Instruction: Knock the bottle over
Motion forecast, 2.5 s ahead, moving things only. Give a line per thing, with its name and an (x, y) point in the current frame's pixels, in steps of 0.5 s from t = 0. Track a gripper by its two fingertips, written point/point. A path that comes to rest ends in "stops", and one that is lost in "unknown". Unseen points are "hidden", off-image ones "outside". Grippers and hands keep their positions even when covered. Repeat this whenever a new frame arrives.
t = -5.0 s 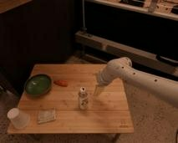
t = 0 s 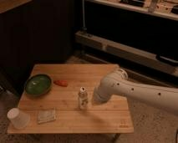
robot's right gripper: (92, 102)/(92, 101) (88, 103)/(88, 102) (87, 102)/(87, 101) (87, 102)/(86, 101) (85, 102)/(85, 100) (80, 93)/(80, 91)

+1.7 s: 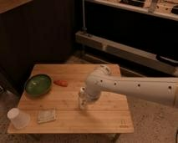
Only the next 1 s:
small white labeled bottle: (83, 98) (83, 98) (81, 94)
robot's right gripper: (86, 102)/(86, 101) (83, 99)/(82, 98) (81, 90)/(80, 88)

